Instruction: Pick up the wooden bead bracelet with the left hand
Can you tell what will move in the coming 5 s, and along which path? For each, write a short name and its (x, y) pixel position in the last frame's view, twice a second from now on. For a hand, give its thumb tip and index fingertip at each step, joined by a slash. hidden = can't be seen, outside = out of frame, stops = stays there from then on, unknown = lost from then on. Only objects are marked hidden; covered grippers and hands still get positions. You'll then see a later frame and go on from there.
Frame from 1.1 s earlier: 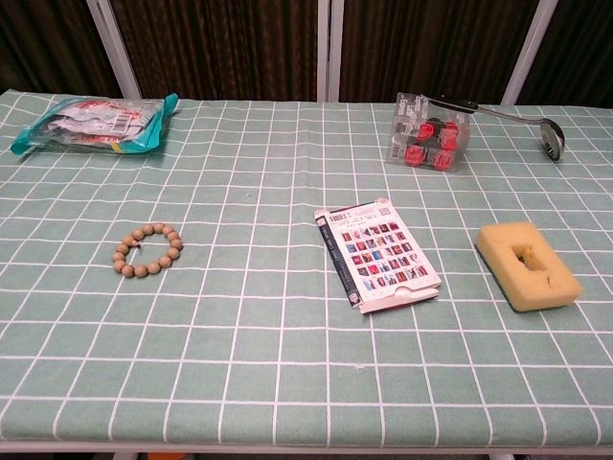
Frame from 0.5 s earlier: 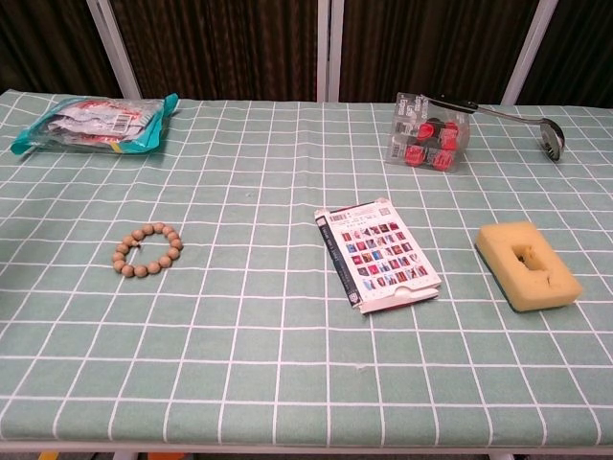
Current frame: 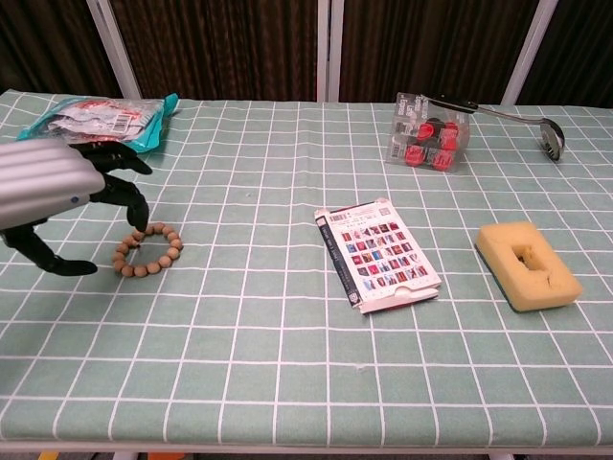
wooden bead bracelet: (147, 250) (147, 250) (147, 249) (150, 244) (154, 222) (161, 188) (162, 172) (149, 173) (146, 179) (137, 181) (124, 191)
left robot hand: (95, 268)/(141, 229) (110, 281)/(138, 248) (123, 278)/(130, 255) (138, 259)/(131, 248) (147, 215)/(145, 211) (140, 157)/(161, 164) (131, 133)/(161, 143) (135, 149)/(146, 148) (135, 151)/(145, 154) (133, 151)/(138, 158) (125, 146)/(123, 169)

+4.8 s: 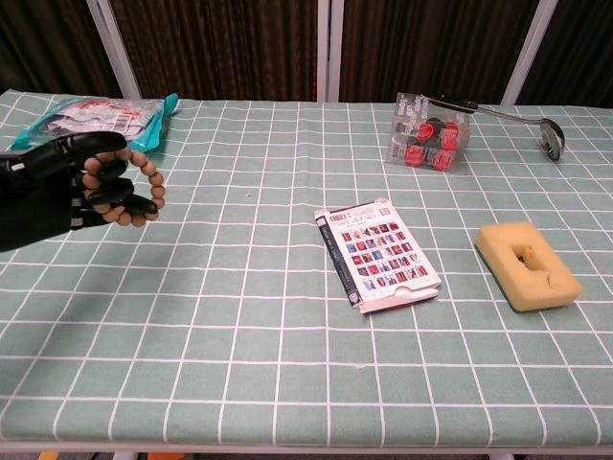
wooden bead bracelet: (124, 187) (125, 196) (122, 197) (121, 196) (123, 189) (130, 187) (131, 193) (130, 196) (129, 198) (133, 196) (142, 197)
left robot hand: (125, 143)/(123, 165) (125, 151)/(124, 175) (124, 153)/(122, 176) (120, 154)/(121, 174) (108, 153)/(125, 168) (103, 159)/(129, 167) (109, 154)/(131, 174) (115, 158)/(130, 178) (120, 164)/(130, 180) (125, 165)/(136, 178) (132, 169)/(144, 179)

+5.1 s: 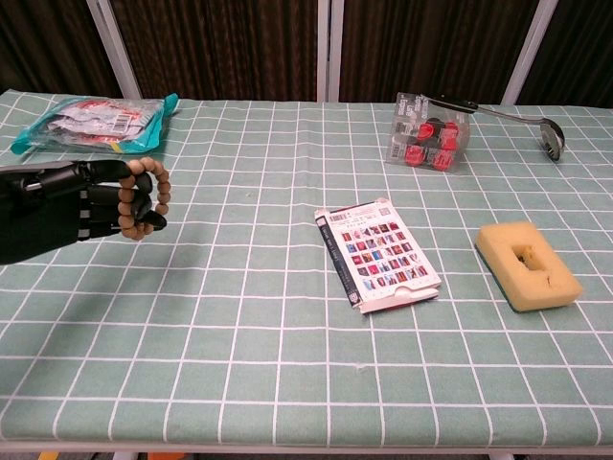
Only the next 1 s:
wooden bead bracelet: (144, 197) (147, 196) (142, 181)
left robot hand: (133, 171)/(146, 179) (159, 184)/(147, 184) (167, 177)/(153, 165)

